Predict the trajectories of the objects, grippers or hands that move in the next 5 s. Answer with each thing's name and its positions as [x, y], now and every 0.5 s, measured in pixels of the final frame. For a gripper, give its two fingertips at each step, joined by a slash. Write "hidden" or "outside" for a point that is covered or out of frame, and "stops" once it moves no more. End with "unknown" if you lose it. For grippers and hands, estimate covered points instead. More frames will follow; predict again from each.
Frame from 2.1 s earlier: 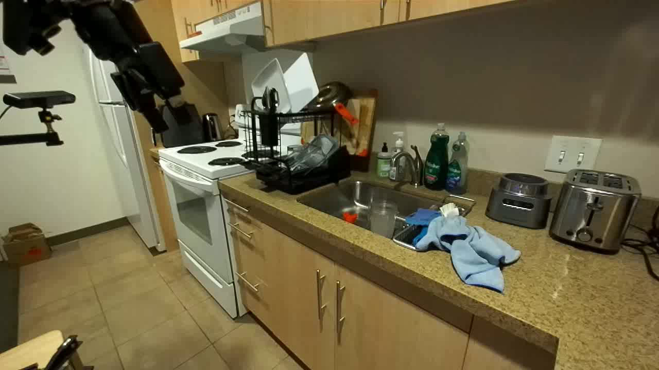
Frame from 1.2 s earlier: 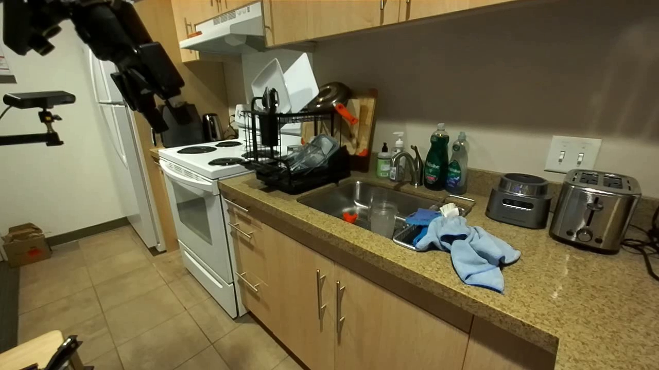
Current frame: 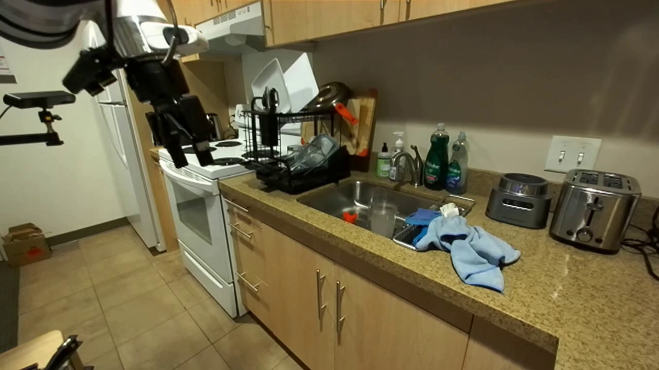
gripper: [207, 165]/[185, 167] [219, 191]/[197, 190] [235, 214]/[211, 213] [250, 235]/[227, 233] [268, 257]/[245, 253] [287, 270]/[264, 265] [297, 277]/[273, 273] [308, 278]/[284, 276] [312, 281]/[289, 279] [312, 281]/[289, 279] [305, 292]/[282, 290]

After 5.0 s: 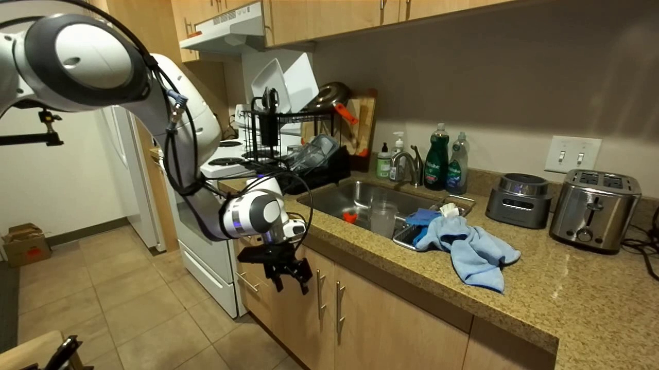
gripper: [305, 292]/[282, 290] [314, 290]/[292, 288] [316, 285]/[293, 283] [320, 280]/[297, 278] [322, 283]/[298, 284] [322, 278]/[298, 280] [323, 270]/[299, 273] [318, 268]/[294, 271] [317, 268]/[294, 271] [320, 270]/[296, 273] [326, 273]/[302, 277]

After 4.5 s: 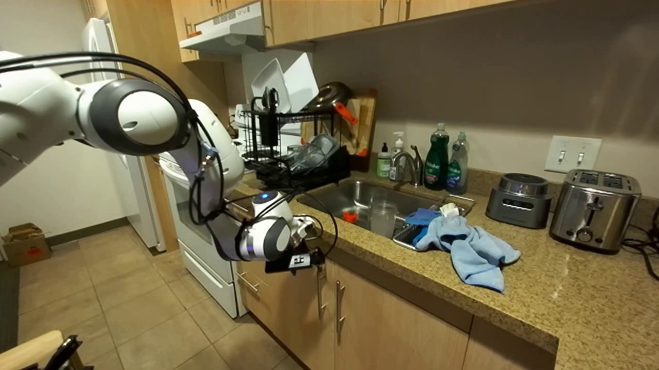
gripper: [320, 270]/[296, 273] [327, 272]/[303, 277] [329, 272]/[305, 277] [322, 270]/[299, 276] [320, 269]/[296, 276] [319, 268]/[295, 275] [321, 269]/[297, 277] [321, 270]/[297, 278] [320, 271]/[296, 280] [319, 278]/[295, 287] [318, 278]/[294, 286]

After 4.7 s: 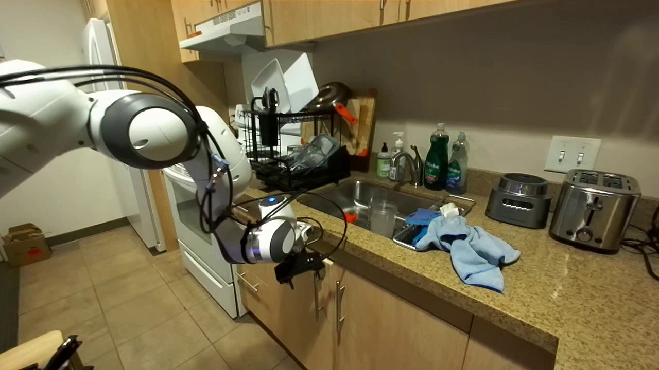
wooden cabinet door with metal handle: [300, 301] [299, 302] [299, 302] [298, 302] [295, 304] [291, 306] [286, 308] [282, 309] [276, 310] [268, 310] [261, 310]
gripper: [318, 278]/[294, 287] [318, 277]/[294, 286] [317, 278]/[292, 286] [312, 279]/[287, 287] [309, 281]/[284, 290] [297, 286]/[271, 297] [286, 289]/[260, 300] [279, 291]/[252, 301] [273, 292]/[246, 302] [264, 294]/[237, 302] [247, 297]/[220, 304]

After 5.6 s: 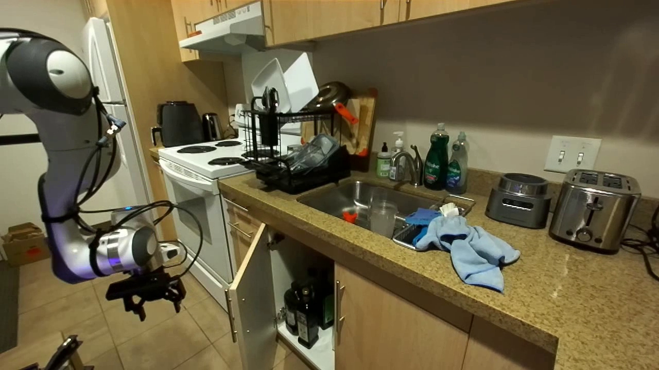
wooden cabinet door with metal handle: [253, 309] [287, 306] [293, 304] [297, 302] stops
gripper: [178, 311]/[147, 319] [180, 310]/[149, 317] [237, 310]/[210, 316] [276, 306]/[250, 312] [297, 290]/[272, 298] [309, 278]/[286, 288] [314, 271]/[291, 281] [317, 268]/[295, 280] [324, 269]/[302, 284] [316, 278]/[294, 294] [316, 277]/[294, 293]

